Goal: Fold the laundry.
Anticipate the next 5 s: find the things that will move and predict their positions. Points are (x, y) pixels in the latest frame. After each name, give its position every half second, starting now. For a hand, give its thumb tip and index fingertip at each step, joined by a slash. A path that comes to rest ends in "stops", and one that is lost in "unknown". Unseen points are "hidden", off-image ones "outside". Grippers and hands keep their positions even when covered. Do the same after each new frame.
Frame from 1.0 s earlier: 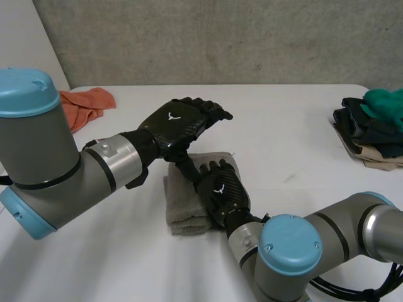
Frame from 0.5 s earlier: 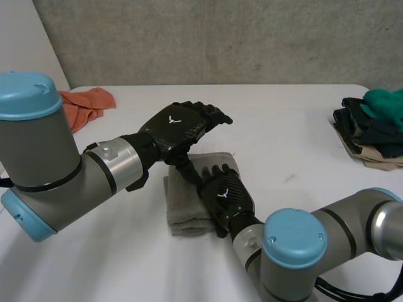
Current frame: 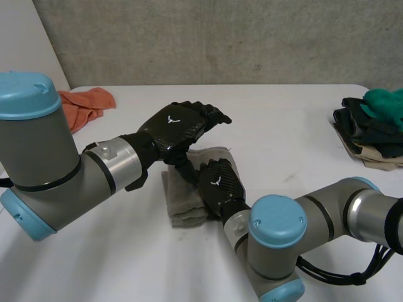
gray towel: (201, 187) (222, 183) (328, 80) (393, 97) (397, 112) (398, 118) (399, 122) (399, 126) stops
orange towel: (67, 120) (67, 120) (67, 120) (67, 120) (67, 120) (67, 120) (67, 120) (71, 120) (94, 120) (117, 120) (197, 182)
left robot hand: (197, 184)/(230, 121) (193, 177)/(228, 116) (190, 173)/(225, 112) (190, 175)/(224, 114) (193, 174)/(229, 111) (147, 165)/(177, 107) (88, 154)/(109, 104) (49, 141)/(63, 97) (88, 120)/(103, 77) (126, 100)/(143, 57) (228, 194)/(258, 128)
right robot hand: (211, 214)/(203, 165) (230, 187)/(219, 150) outside outside outside outside outside (261, 209)/(235, 153) (268, 208)/(244, 151) (274, 207)/(253, 150) (302, 194)/(288, 137)

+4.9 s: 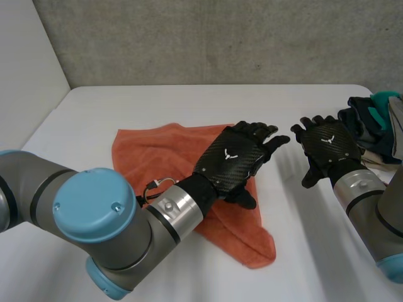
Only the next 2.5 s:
orange towel: (197, 182) (197, 182) (202, 176) (224, 154) (226, 166) (228, 179)
left robot hand: (253, 206)/(289, 139) (146, 163)/(162, 109) (129, 184)/(145, 154) (151, 163)/(160, 131) (163, 199)/(175, 157) (176, 234)/(189, 183)
right robot hand: (305, 186)/(292, 128) (286, 224)/(268, 169) (259, 217)/(248, 174) (297, 123)/(283, 80) (291, 178)/(272, 128) (284, 233)/(262, 176)

